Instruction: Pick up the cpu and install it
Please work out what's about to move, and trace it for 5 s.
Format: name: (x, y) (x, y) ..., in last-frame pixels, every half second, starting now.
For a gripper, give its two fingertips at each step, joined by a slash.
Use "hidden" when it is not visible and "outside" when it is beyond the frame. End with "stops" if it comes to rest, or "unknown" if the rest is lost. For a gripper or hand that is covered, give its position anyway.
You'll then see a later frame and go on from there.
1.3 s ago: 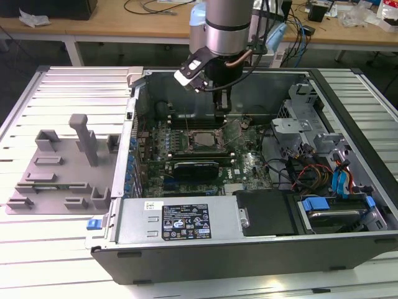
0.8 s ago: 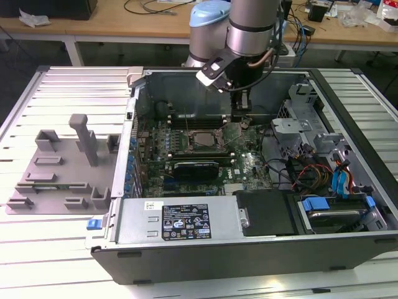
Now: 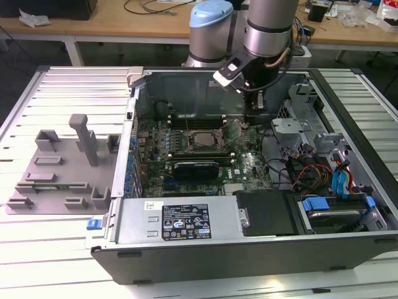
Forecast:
metal CPU socket retention plate: (231, 133) (229, 132) (227, 131) (225, 131) (223, 130) (220, 130) (211, 136) (205, 140) stops
gripper: (249, 122)/(249, 122) (247, 128)/(247, 128) (247, 130)/(247, 130) (244, 130)/(244, 130) (236, 130)/(236, 130) (231, 130)/(230, 130) (222, 130)/(222, 130) (222, 130)/(222, 130) (220, 130)/(220, 130) (212, 132)/(212, 132) (207, 137)/(207, 137)

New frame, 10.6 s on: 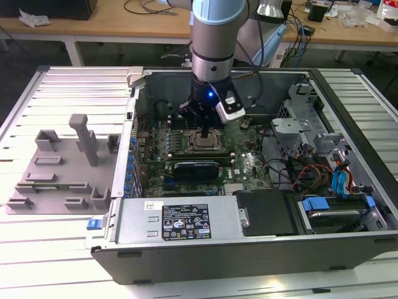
gripper: (205, 137)/(205, 137) (205, 138)/(205, 138) (202, 139)/(202, 139) (196, 140)/(196, 140) (194, 141)/(193, 141) stops

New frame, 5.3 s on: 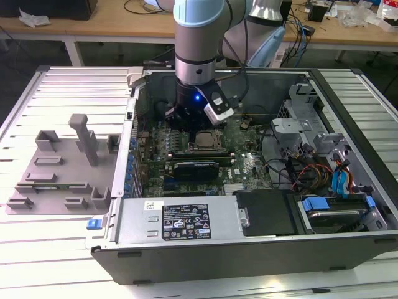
gripper: (193, 140)/(192, 140) (194, 136)/(194, 136) (203, 136)/(203, 136) (207, 137)/(207, 137) (207, 137)/(207, 137) (207, 135)/(207, 135) (207, 135)/(207, 135) (208, 134)/(207, 134) (205, 134)/(204, 134) (202, 131)/(201, 131) (202, 126)/(201, 126)

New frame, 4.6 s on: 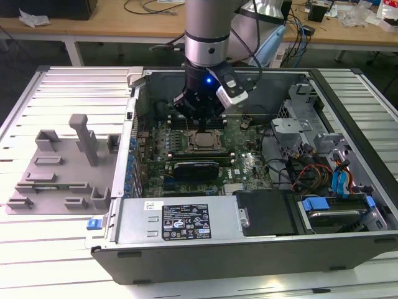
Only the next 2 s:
gripper: (202, 129)/(202, 129) (200, 126)/(200, 126) (188, 126)/(188, 126) (183, 123)/(183, 123) (181, 116)/(180, 116)

